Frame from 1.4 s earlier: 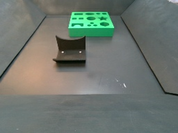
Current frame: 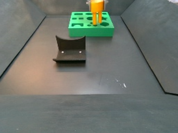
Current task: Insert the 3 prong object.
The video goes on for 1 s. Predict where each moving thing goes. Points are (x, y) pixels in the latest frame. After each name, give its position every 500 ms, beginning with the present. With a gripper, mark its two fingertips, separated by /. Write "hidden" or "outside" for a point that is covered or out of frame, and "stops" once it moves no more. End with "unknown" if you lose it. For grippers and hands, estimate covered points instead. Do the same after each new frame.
orange three-prong peg: (97, 10) (93, 12) (91, 13)
robot gripper: (90, 10)/(105, 9) (86, 12)/(100, 12) (84, 11)/(98, 14)

